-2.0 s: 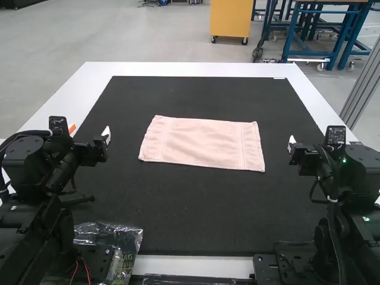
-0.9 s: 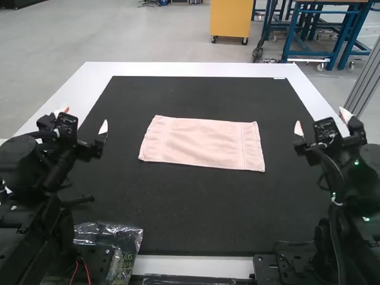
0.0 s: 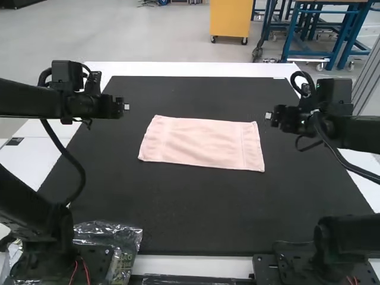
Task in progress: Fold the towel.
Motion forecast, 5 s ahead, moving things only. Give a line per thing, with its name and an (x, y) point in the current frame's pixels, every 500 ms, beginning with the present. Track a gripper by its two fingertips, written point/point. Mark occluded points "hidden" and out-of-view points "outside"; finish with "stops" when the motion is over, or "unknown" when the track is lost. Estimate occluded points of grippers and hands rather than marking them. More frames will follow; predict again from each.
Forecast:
pink towel: (202, 142) (202, 142) (202, 142) (202, 142) (202, 142) (202, 142) (202, 142) (202, 143) (203, 145) (203, 147) (202, 152)
robot's left gripper: (102, 109)/(126, 107) (112, 117)/(134, 117) (131, 124)/(151, 127) (135, 122)/(154, 124) (136, 120)/(155, 122) (137, 126)/(156, 128) (147, 126)/(149, 126) (147, 125)/(147, 125) (145, 118)/(145, 118) (141, 130)/(141, 130) (131, 146)/(139, 147)
robot's right gripper: (269, 117)/(294, 119) (268, 118)/(294, 118) (258, 136)/(281, 135) (250, 132)/(270, 131) (246, 135)/(266, 133) (245, 135)/(265, 132) (254, 134)/(254, 134) (253, 131)/(253, 131) (262, 123)/(262, 123) (266, 136)/(266, 136) (258, 154)/(274, 153)

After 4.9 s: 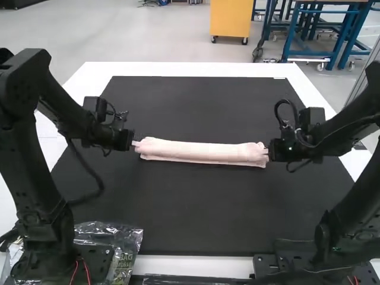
pink towel: (202, 152) (202, 152) (201, 153) (205, 152) (216, 150) (206, 150) (197, 149) (190, 148) (184, 148) stops
robot's left gripper: (137, 145)/(137, 145) (109, 144)/(129, 141) (107, 131)/(127, 128) (106, 129)/(127, 126) (106, 128)/(127, 125) (106, 127)/(127, 125) (107, 135)/(127, 133) (107, 142)/(128, 140) (106, 140)/(127, 139) stops
robot's right gripper: (263, 153)/(269, 153) (256, 146)/(277, 145) (251, 152)/(271, 151) (260, 155)/(260, 155) (276, 137)/(276, 137) (233, 138)/(233, 138) (202, 138)/(203, 138) (179, 137)/(179, 137) (151, 134)/(163, 132) (160, 102)/(160, 102) (175, 124)/(175, 124)

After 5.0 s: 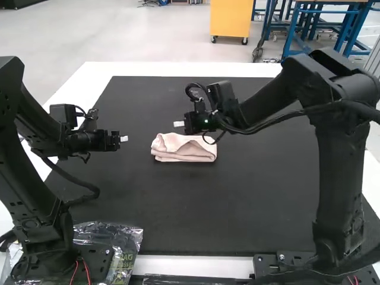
robot's left gripper: (104, 140)/(125, 138) (104, 140)/(125, 138) (104, 140)/(125, 138) (104, 138)/(125, 136) (111, 79)/(133, 77) outside outside (34, 59)/(77, 62) (68, 119)/(103, 122) (72, 129)/(106, 132) (72, 129)/(106, 132)
robot's right gripper: (175, 124)/(175, 124) (185, 135)/(185, 135) (182, 142)/(182, 142) (178, 148)/(178, 148) (201, 60)/(219, 60) outside outside (330, 74)/(375, 75) (297, 133)/(332, 132) (294, 141)/(328, 138) (294, 141)/(328, 138)

